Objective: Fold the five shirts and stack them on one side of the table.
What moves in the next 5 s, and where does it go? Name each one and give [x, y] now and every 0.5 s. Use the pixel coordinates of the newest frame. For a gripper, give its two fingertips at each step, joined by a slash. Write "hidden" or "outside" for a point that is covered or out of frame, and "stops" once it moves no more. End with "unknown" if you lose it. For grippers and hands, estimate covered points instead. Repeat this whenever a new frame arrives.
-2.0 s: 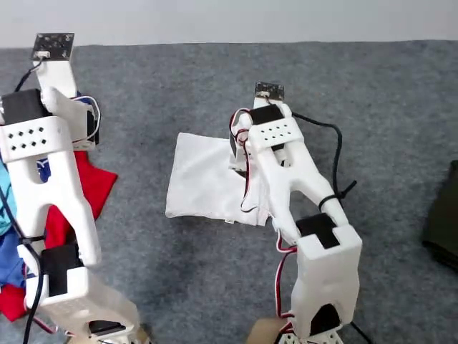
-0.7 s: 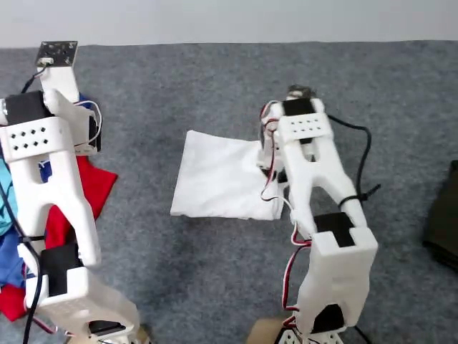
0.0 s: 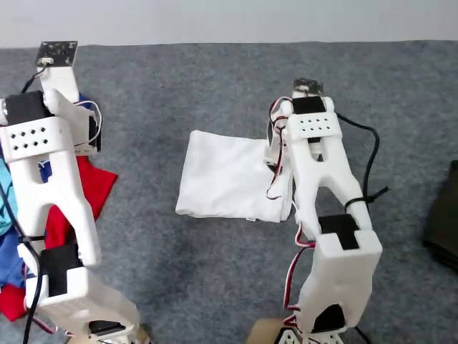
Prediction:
left gripper: [75, 153]/[64, 153] [124, 164]/[112, 163] [168, 178]/[157, 174] [188, 192]/[178, 186] [193, 201]/[184, 195] [208, 193]/[198, 187] [127, 181]/[113, 177] [100, 203]/[86, 202] [72, 225]/[59, 226] [44, 247]/[32, 251] [42, 245]/[29, 249]
right gripper: [283, 172]/[296, 172] [279, 161]/[291, 161] [284, 158]/[296, 159] [297, 145]/[309, 147] [309, 138]/[322, 140] [314, 146]/[328, 148] [328, 162]/[343, 163] [309, 172]/[326, 175] [291, 183]/[308, 186] [272, 193]/[291, 197] [260, 191]/[282, 193]

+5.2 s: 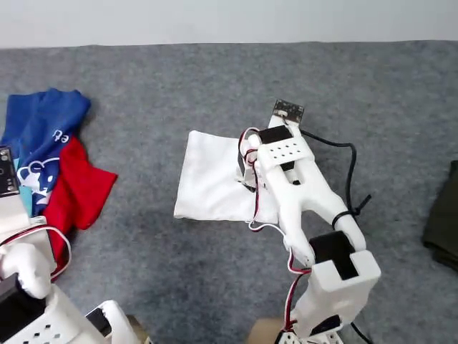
folded white shirt: [235, 178] [233, 178] [228, 177] [259, 168] [290, 159] [309, 154] [309, 154] [309, 155] [310, 154] [312, 152] [327, 142]
right gripper: [255, 191]/[279, 192] [252, 195]/[268, 196] [256, 194]/[263, 195] [290, 174]/[298, 175] [323, 153]/[333, 154] [326, 144]/[340, 148] [290, 145]/[314, 158] [291, 143]/[314, 160] [299, 154]/[315, 163] [309, 154]/[320, 160] [331, 142]/[339, 145]

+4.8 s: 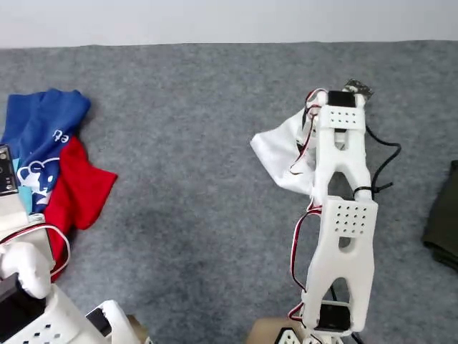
folded white shirt: [313, 150] [380, 137] [419, 162] [443, 181] [452, 195] [454, 213] [455, 228] [456, 231] hidden [455, 215] [455, 215]
right gripper: [316, 153]/[323, 158] [383, 134]/[390, 137] [426, 162]/[433, 166] outside outside outside outside outside outside outside outside

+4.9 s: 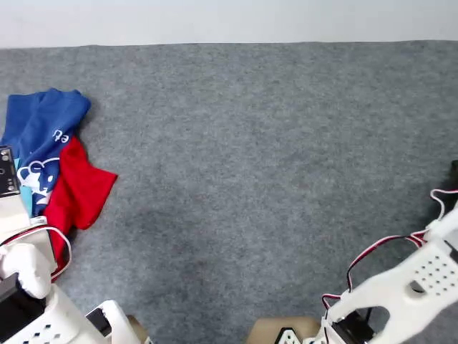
red shirt: [63, 219] [63, 219] [63, 219] [63, 219] [63, 219] [63, 219] [63, 219] [63, 219] [63, 219] [63, 207] [104, 177]
blue shirt with white print: [36, 176] [36, 176] [36, 176] [36, 176] [36, 176] [36, 176] [36, 176] [36, 176] [36, 176] [38, 171] [65, 178]
turquoise shirt: [9, 197] [9, 197] [9, 197] [9, 197] [9, 197] [9, 197] [9, 197] hidden hidden hidden [23, 211]
left gripper: [41, 244]/[28, 248] [41, 244]/[28, 248] [41, 244]/[28, 248] [43, 245]/[30, 247] [54, 248]/[41, 246] [64, 252]/[51, 246] [69, 235]/[47, 224] [74, 223]/[46, 207] [78, 219]/[52, 204] [63, 193]/[52, 187] [102, 148]/[94, 144]
right gripper: outside outside outside outside [399, 227]/[413, 229] [384, 253]/[398, 253] stops

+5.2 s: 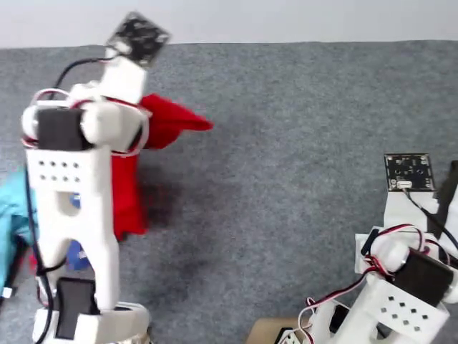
red shirt: [125, 163] [213, 147] [169, 136] [90, 147] [12, 191] [10, 186] [26, 183] [23, 183] [23, 183] [19, 168] [15, 164]
blue shirt with white print: [79, 183] [137, 197] [147, 196] stops
turquoise shirt: [23, 211] [70, 229] [74, 221] [74, 219] [74, 219] [74, 219] [74, 219] [74, 219] [73, 220] [56, 221] [37, 230]
left gripper: [123, 129]/[114, 125] [199, 85]/[188, 77] [149, 73]/[138, 67] [44, 50]/[32, 47] outside outside [30, 168]/[4, 168] [93, 202]/[61, 186] [85, 205]/[74, 199] [21, 200]/[15, 198] outside

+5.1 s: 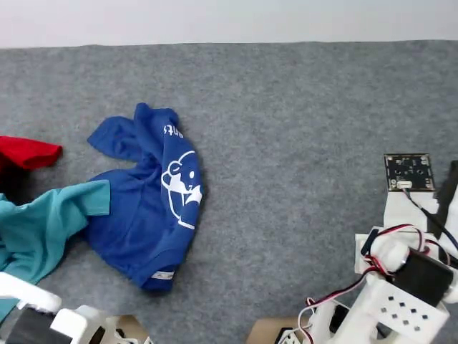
blue shirt with white print: [148, 196] [148, 196] [148, 196] [148, 196] [148, 196] [148, 196] [149, 192] [155, 187] [162, 183] [167, 194] [172, 203]
left gripper: outside outside outside [120, 242]/[94, 224] [130, 262]/[109, 245] [127, 269]/[114, 257] [122, 249]/[116, 243] [171, 239]/[165, 233] [219, 229]/[214, 222] [165, 207]/[153, 201] [122, 190]/[104, 183]
right gripper: [382, 254]/[396, 254] [382, 254]/[396, 254] [382, 254]/[396, 254] [381, 255]/[395, 255] [381, 256]/[395, 256] [381, 256]/[395, 256] [381, 256]/[395, 256] [381, 256]/[395, 256] [381, 256]/[395, 256] [374, 254]/[388, 253] [368, 253]/[382, 252]

